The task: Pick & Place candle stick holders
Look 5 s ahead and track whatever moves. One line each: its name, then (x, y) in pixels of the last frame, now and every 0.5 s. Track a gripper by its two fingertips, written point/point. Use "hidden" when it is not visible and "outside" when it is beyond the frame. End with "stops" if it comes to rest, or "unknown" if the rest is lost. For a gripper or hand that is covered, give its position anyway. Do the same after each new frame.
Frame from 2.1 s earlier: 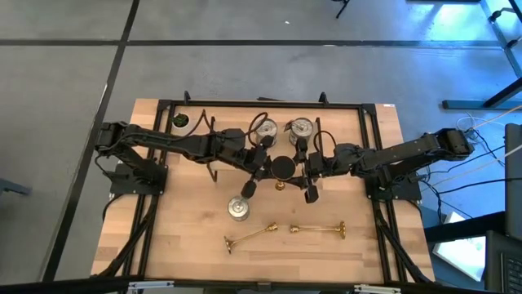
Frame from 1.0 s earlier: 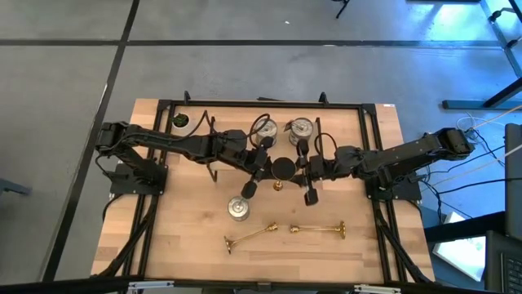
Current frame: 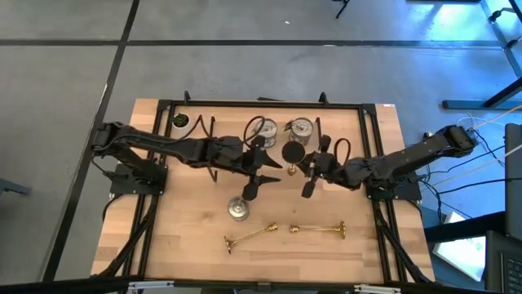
gold candlestick holder: (293, 158) (303, 156) (314, 144) (312, 140) (307, 144) stops
robot's left gripper: (282, 168)/(280, 180) (279, 176)/(277, 189) stops
robot's right gripper: (288, 156)/(289, 156) (298, 158)/(298, 157) (309, 143)/(309, 142) (307, 137)/(308, 137) (301, 142)/(302, 142) (301, 143)/(301, 142) (300, 146)/(302, 143) (300, 147)/(301, 143) (299, 151)/(302, 141) (301, 152)/(306, 140) (306, 153)/(312, 141)

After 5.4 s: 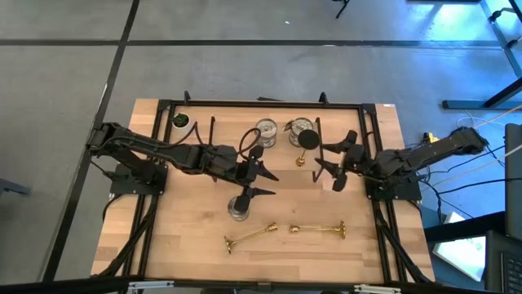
robot's left gripper: (279, 181)/(276, 193) (278, 186)/(274, 199) (272, 199)/(268, 211) (255, 226)/(253, 236) (255, 246)/(254, 255) (243, 266)/(243, 276) (245, 258)/(246, 268) (256, 239)/(257, 248) (264, 237)/(263, 246) (263, 233)/(262, 242) (287, 227)/(285, 235)
robot's right gripper: (315, 158)/(319, 146) (318, 181)/(318, 167) (324, 206)/(320, 192) (326, 210)/(322, 196) (327, 213)/(322, 199) (335, 229)/(326, 216) (323, 243)/(315, 231) (321, 252)/(315, 239) (324, 256)/(317, 245) (323, 240)/(322, 228) (327, 236)/(327, 225)

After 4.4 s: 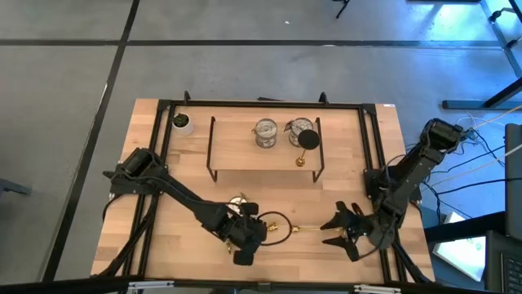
gold candlestick holder: (319, 229) (319, 229) (319, 229) (319, 229) (319, 230) (320, 231) (320, 226) (320, 220) (320, 214) (321, 213) (322, 218)
robot's left gripper: (261, 232)/(260, 241) (286, 228)/(284, 237) (289, 236)/(286, 244) (286, 238)/(283, 247) stops
robot's right gripper: (322, 241)/(320, 229) (327, 236)/(327, 225) (328, 244)/(327, 232) (330, 254)/(326, 240) (322, 235)/(323, 223) (327, 237)/(327, 228) (329, 230)/(329, 229) (326, 224)/(326, 218) (327, 216)/(328, 207) (329, 216)/(330, 209) (330, 224)/(330, 223)

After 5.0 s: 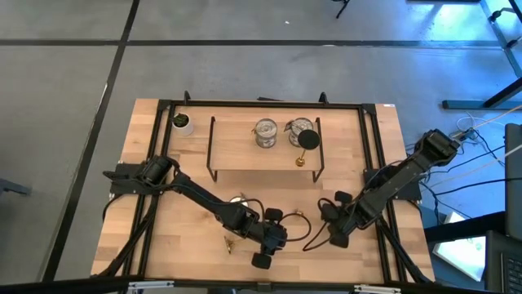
gold candlestick holder: (322, 218) (314, 220) (297, 213) (286, 207) (284, 207) (284, 208) (282, 211) (273, 210) (253, 196) (252, 193) (256, 194)
robot's left gripper: (284, 240)/(281, 248) (288, 226)/(287, 234) (287, 213)/(287, 220) (281, 205)/(281, 209) (283, 197)/(283, 202) (283, 202)/(283, 203) (283, 212)/(283, 213) (271, 209)/(271, 209) (243, 196)/(244, 197) (239, 191)/(240, 192) (243, 196)/(244, 196)
robot's right gripper: (331, 223)/(331, 222) (325, 232)/(325, 231) (306, 223)/(306, 222) (296, 210)/(297, 209) (294, 213)/(294, 212) (295, 213)/(295, 212) (286, 220)/(286, 212) (300, 239)/(300, 229) (321, 258)/(320, 248) (309, 255)/(308, 246) (301, 269)/(297, 260)

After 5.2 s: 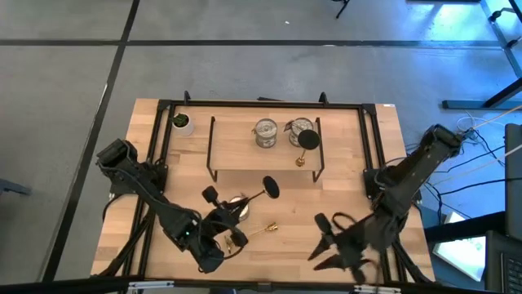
gold candlestick holder: (258, 194) (260, 187) (263, 180) (254, 199) (261, 206) (274, 211) (282, 214) (283, 213) (281, 211) (279, 208) (279, 205)
robot's left gripper: (249, 199)/(249, 199) (283, 214)/(283, 215) (267, 187)/(267, 188) (261, 208)/(260, 209) (263, 215)/(263, 216) (276, 223)/(276, 223) (279, 221)/(279, 222) (281, 222)/(281, 223) (282, 223)/(281, 224) (287, 217)/(285, 221) (287, 208)/(286, 215)
robot's right gripper: (313, 268)/(308, 260) (325, 265)/(319, 257) (318, 249)/(314, 240) (301, 238)/(299, 228) (287, 219)/(286, 209) (279, 228)/(276, 209) (279, 228)/(276, 210) (277, 230)/(274, 212) (276, 223)/(275, 218) (274, 214)/(274, 213) (274, 206)/(274, 205)

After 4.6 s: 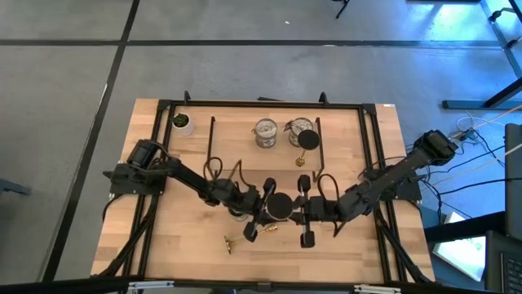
gold candlestick holder: (279, 207) (278, 204) (278, 202) (278, 202) (277, 202) (277, 202) (277, 202) (277, 201) (277, 200) (275, 193) (274, 179)
robot's left gripper: (289, 215)/(288, 220) (285, 210)/(284, 218) (284, 208)/(284, 216) (284, 206)/(284, 214) (282, 204)/(281, 209) (281, 205)/(281, 210) (281, 206)/(281, 210) (282, 204)/(281, 209) (282, 204)/(282, 205) (280, 201)/(280, 202) (274, 180)/(274, 180)
robot's right gripper: (274, 211)/(274, 210) (274, 206)/(274, 205) (275, 203)/(275, 202) (275, 203)/(275, 202) (275, 203)/(275, 202) (275, 203)/(275, 202) (275, 203)/(275, 202) (275, 202)/(275, 202) (275, 203)/(275, 201) (277, 213)/(279, 202) (302, 240)/(298, 229)

